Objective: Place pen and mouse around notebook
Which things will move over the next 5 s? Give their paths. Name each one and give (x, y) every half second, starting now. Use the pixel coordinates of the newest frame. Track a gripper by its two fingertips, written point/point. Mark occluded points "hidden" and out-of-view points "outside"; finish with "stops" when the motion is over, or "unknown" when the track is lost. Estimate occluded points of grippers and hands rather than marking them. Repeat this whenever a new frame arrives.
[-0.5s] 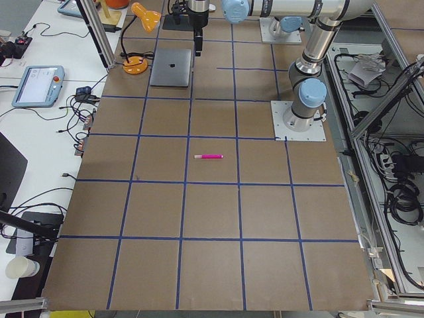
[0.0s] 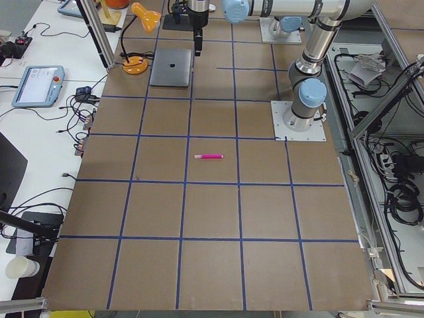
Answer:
pink pen: (209, 156) (209, 156) (209, 156) (209, 156) (209, 156) (207, 151) (203, 133) (199, 116) (201, 94) (204, 72) (207, 66)
white computer mouse: (207, 7) (207, 7) (207, 7) (207, 7) (207, 7) (206, 6) (201, 4) (197, 1) (189, 8) (180, 16) (178, 19)
right gripper: (198, 56)/(198, 52) (201, 92)/(201, 87) (203, 127)/(203, 122) (205, 154)/(205, 149) (205, 158)/(205, 153) (204, 155)/(204, 149) (201, 137)/(200, 133) (198, 119)/(196, 116) (201, 96)/(199, 94) (205, 72)/(202, 71) (209, 65)/(205, 64)
left gripper: outside outside outside outside outside (208, 10)/(208, 5) (203, 8)/(203, 3) (198, 5)/(197, 0) (189, 11)/(189, 7) (180, 19)/(180, 14) (177, 17)/(177, 12)

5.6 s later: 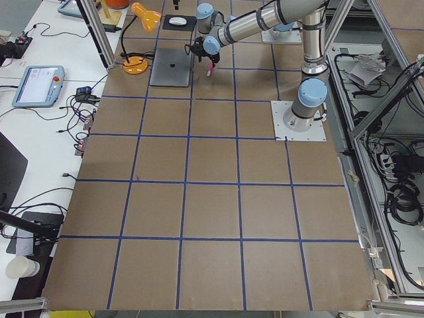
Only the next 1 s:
right gripper: (215, 67)/(209, 66) (212, 59)/(207, 58) (210, 54)/(206, 53)

